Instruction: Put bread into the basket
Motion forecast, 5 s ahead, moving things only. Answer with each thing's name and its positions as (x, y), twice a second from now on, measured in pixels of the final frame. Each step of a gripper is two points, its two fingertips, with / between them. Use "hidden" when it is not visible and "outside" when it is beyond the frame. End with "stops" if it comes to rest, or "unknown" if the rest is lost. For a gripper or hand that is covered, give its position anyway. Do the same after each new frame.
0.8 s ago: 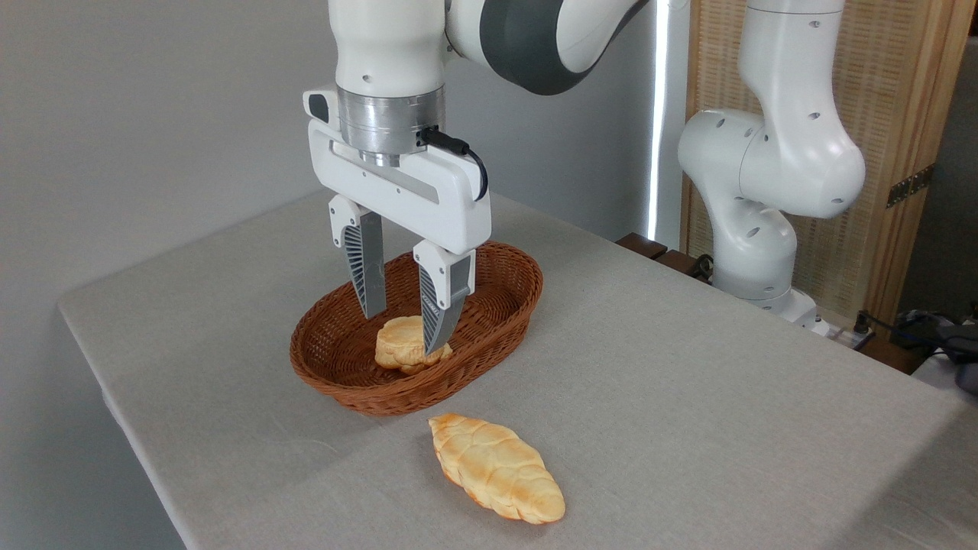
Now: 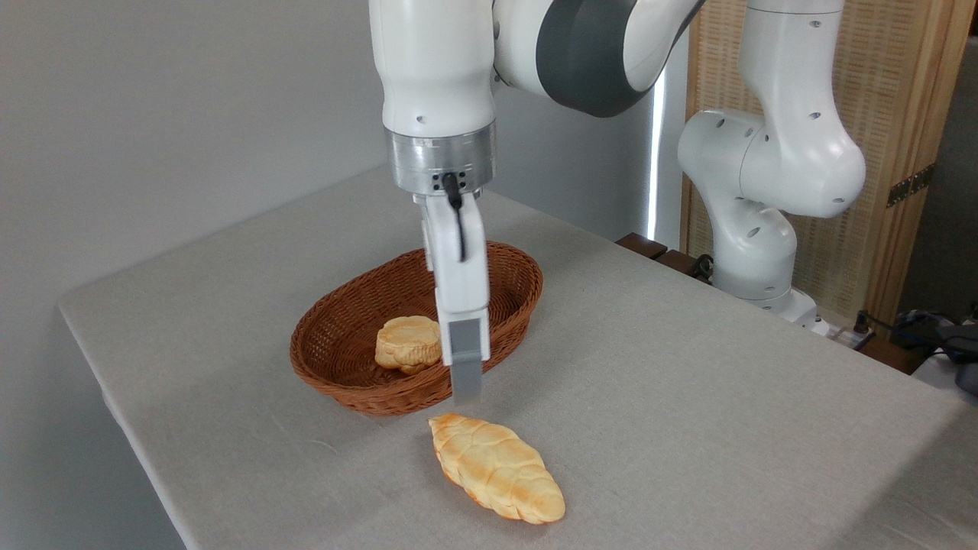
long golden croissant bread: (497, 467) (497, 467) (497, 467) (497, 469) (498, 469) (500, 469) (503, 454) (485, 389) (441, 300) (418, 277) (422, 298)
robot gripper: (468, 405)/(457, 347) (465, 432)/(498, 377) (451, 469)/(500, 417) (458, 486)/(512, 438) (461, 485)/(513, 437) (464, 479)/(509, 437) (467, 455)/(502, 421) (455, 394)/(480, 360) (423, 315)/(424, 286) (409, 284)/(386, 256) (413, 287)/(381, 252)

